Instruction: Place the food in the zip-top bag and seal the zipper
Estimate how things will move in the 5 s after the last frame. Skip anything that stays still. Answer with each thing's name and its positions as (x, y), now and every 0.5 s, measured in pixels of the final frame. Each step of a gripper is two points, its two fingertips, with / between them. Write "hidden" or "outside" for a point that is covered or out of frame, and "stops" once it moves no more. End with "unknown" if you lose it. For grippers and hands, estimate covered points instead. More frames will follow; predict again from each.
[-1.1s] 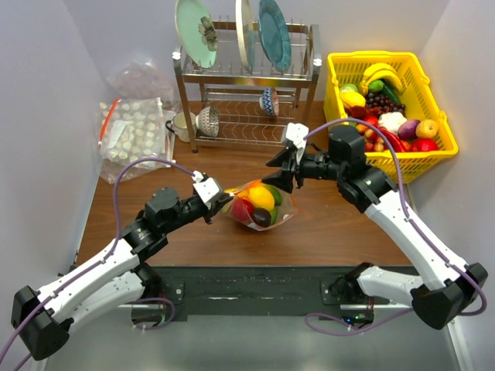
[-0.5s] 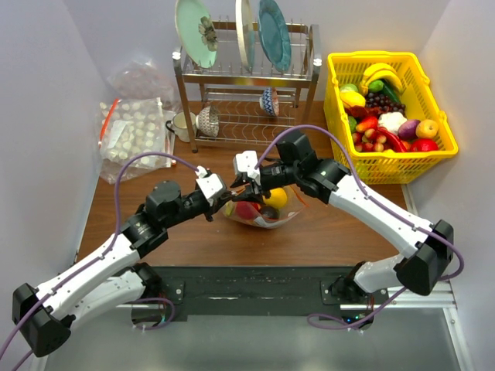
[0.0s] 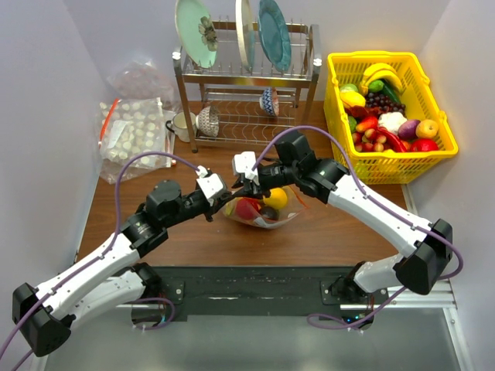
clear zip-top bag of fruit: (261, 206) (257, 208) (253, 210) (249, 212) (245, 210) (244, 206) (242, 191) (239, 166) (237, 150) (237, 150) (238, 156)
robot's left gripper: (235, 194)/(235, 194) (234, 194)/(234, 194) (229, 189)/(229, 189) (213, 180)/(213, 180) (204, 176)/(204, 176) (202, 175)/(202, 175) (205, 167)/(205, 167) (206, 143)/(206, 143) (200, 121)/(207, 123) (184, 122)/(210, 130) (173, 159)/(198, 164)
robot's right gripper: (233, 195)/(232, 189) (233, 193)/(233, 192) (239, 193)/(239, 193) (260, 198)/(261, 198) (279, 203)/(279, 203) (286, 205)/(286, 204) (281, 185)/(282, 185) (279, 145)/(279, 145) (264, 124)/(275, 119) (266, 121)/(293, 113) (292, 159)/(318, 157)

